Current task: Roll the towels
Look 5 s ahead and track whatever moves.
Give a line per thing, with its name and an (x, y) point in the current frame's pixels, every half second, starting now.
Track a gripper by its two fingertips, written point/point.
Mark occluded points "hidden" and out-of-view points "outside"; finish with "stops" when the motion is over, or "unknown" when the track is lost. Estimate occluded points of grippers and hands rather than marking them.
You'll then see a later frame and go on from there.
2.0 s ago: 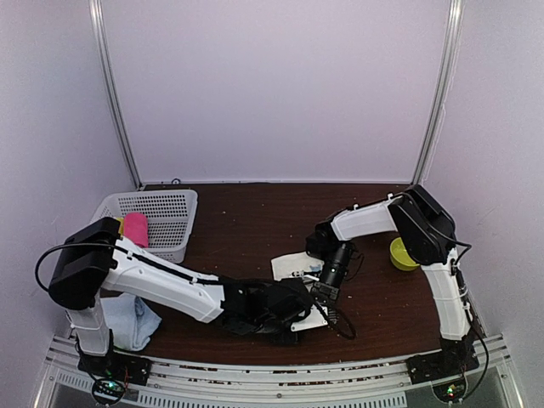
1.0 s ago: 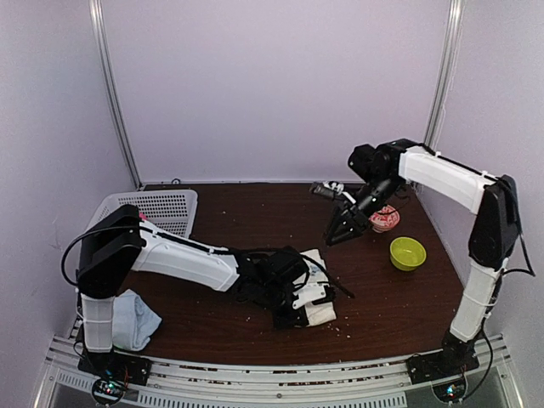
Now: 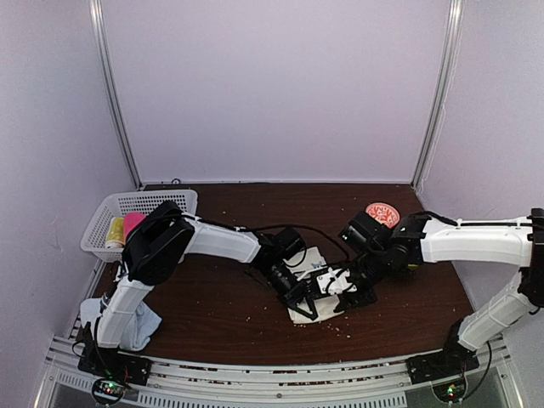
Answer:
white towel: (311, 286) (311, 287) (311, 288) (312, 293) (316, 292) (316, 292) (316, 291) (312, 300) (302, 291) stops
robot's left gripper: (314, 319)/(315, 319) (314, 319)/(315, 319) (283, 278)/(291, 286) (267, 242)/(277, 262) (322, 296)/(322, 312) (317, 315)/(317, 321) (317, 318)/(317, 319) (309, 328)/(309, 329) (301, 316)/(301, 316) (311, 315)/(311, 315) (310, 315)/(311, 315)
robot's right gripper: (335, 312)/(329, 295) (330, 325)/(325, 312) (327, 323)/(326, 322) (331, 319)/(331, 319) (330, 319)/(331, 319) (330, 319)/(330, 319) (331, 309)/(331, 308) (328, 290)/(330, 288) (319, 265)/(321, 262) (351, 213)/(349, 202) (340, 317)/(335, 303)

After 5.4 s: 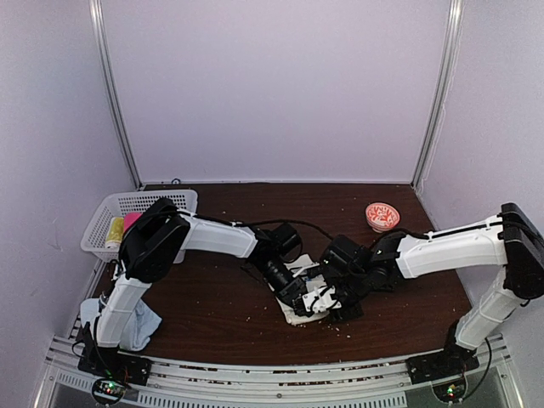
white towel: (303, 291) (304, 291) (304, 300) (309, 304) (311, 302) (311, 302) (312, 302) (314, 307) (306, 296) stops
robot's left gripper: (310, 315)/(310, 315) (309, 314)/(310, 315) (272, 264)/(281, 271) (290, 241)/(300, 263) (306, 309)/(306, 329) (308, 319)/(307, 324) (309, 323)/(309, 325) (309, 326)/(309, 328) (303, 313)/(303, 314) stops
robot's right gripper: (326, 322)/(321, 308) (320, 316)/(317, 307) (321, 329)/(319, 325) (319, 324)/(319, 323) (319, 323)/(320, 323) (319, 323)/(320, 323) (326, 286)/(326, 282) (332, 295)/(333, 293) (324, 275)/(327, 272) (339, 215)/(339, 204) (333, 316)/(327, 298)

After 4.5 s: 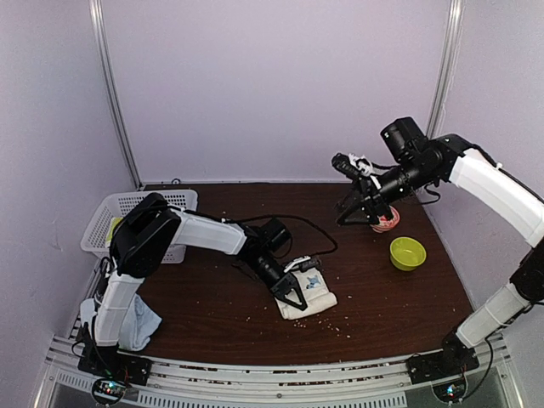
white towel: (304, 292) (306, 293) (305, 293) (298, 290) (298, 300) (298, 298) (298, 298) (298, 298) (300, 298) (306, 302) (316, 304)
robot's left gripper: (304, 309)/(304, 309) (304, 310)/(304, 310) (304, 310)/(304, 310) (293, 296)/(298, 301) (253, 236)/(264, 249) (294, 297)/(296, 315) (299, 305)/(299, 317) (290, 302)/(290, 317) (293, 307)/(293, 312) (300, 314)/(299, 319) (311, 318)/(312, 322)
robot's right gripper: (338, 223)/(336, 210) (332, 317)/(327, 298) (316, 317)/(312, 303) (309, 313)/(307, 309) (304, 313)/(304, 311) (304, 309)/(304, 309) (304, 308)/(304, 308) (304, 308)/(304, 308) (306, 302)/(306, 300) (331, 285)/(332, 282) (359, 189)/(363, 183)

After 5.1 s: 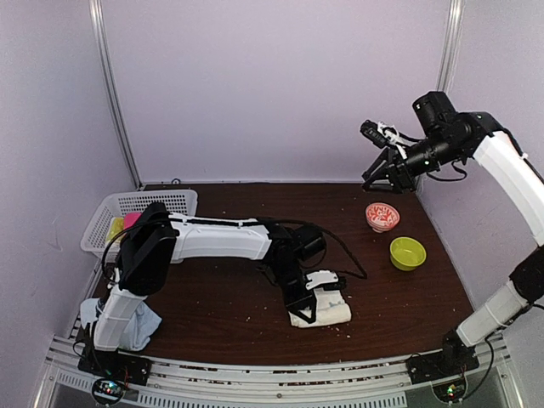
white towel: (319, 305) (318, 304) (316, 305) (314, 304) (310, 301) (309, 296) (309, 297) (310, 298) (315, 305) stops
robot's left gripper: (311, 319)/(312, 322) (310, 318)/(311, 319) (310, 317)/(311, 318) (300, 313)/(304, 320) (265, 251)/(276, 267) (309, 274)/(313, 296) (304, 291)/(304, 310) (303, 299)/(303, 305) (311, 306)/(313, 310) stops
robot's right gripper: (364, 188)/(365, 178) (350, 311)/(340, 289) (336, 325)/(333, 302) (328, 319)/(327, 312) (323, 306)/(322, 301) (322, 300)/(322, 298) (322, 300)/(322, 298) (321, 272)/(321, 264) (368, 204)/(364, 189) (354, 304)/(348, 287) (338, 308)/(334, 287)

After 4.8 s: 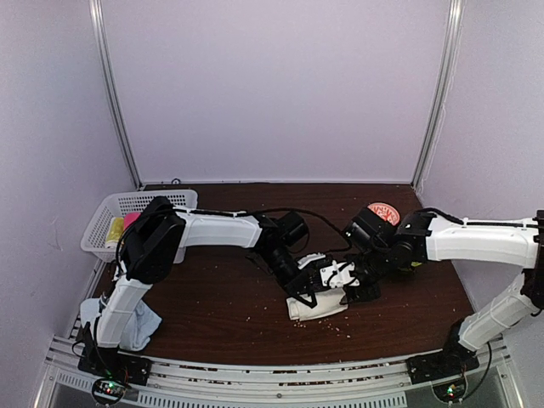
white towel: (317, 304) (315, 306) (310, 312) (307, 317) (306, 315) (305, 313) (304, 311) (305, 310) (305, 310) (313, 303) (282, 241)
robot's left gripper: (311, 306)/(313, 308) (311, 306)/(312, 307) (279, 285)/(286, 292) (251, 234)/(261, 250) (304, 285)/(308, 305) (302, 300)/(303, 320) (304, 303)/(305, 322) (305, 308)/(305, 316) (305, 308)/(305, 316) (310, 301)/(311, 309) (291, 234)/(294, 241)
robot's right gripper: (341, 304)/(337, 285) (337, 309)/(333, 292) (327, 307)/(325, 299) (325, 311)/(324, 306) (324, 309)/(323, 306) (324, 310)/(323, 307) (324, 309)/(323, 307) (328, 302)/(326, 297) (349, 258)/(350, 248) (363, 225)/(373, 216) (363, 221)/(373, 213)

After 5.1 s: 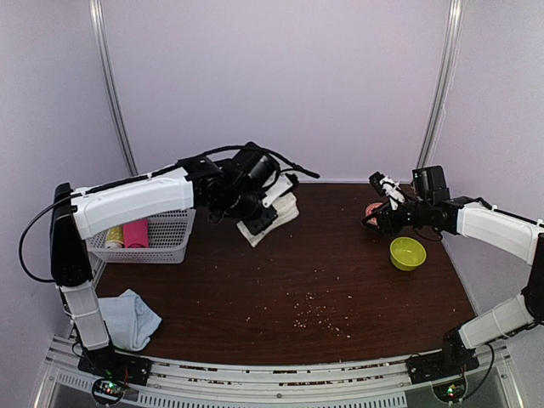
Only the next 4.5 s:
white towel: (269, 218) (155, 200) (149, 219) (153, 231) (148, 235) (143, 236) (143, 237) (146, 236) stops
rolled pink towel: (136, 230) (136, 230) (136, 230) (136, 230) (131, 230) (126, 231) stops
robot's left gripper: (264, 212)/(269, 219) (155, 186)/(161, 190) (148, 212)/(153, 215) (151, 225)/(156, 228) (145, 233)/(150, 236) (141, 236)/(146, 239) (137, 234)/(150, 242) (142, 237)/(158, 244) (142, 235)/(162, 243) (142, 232)/(162, 241)

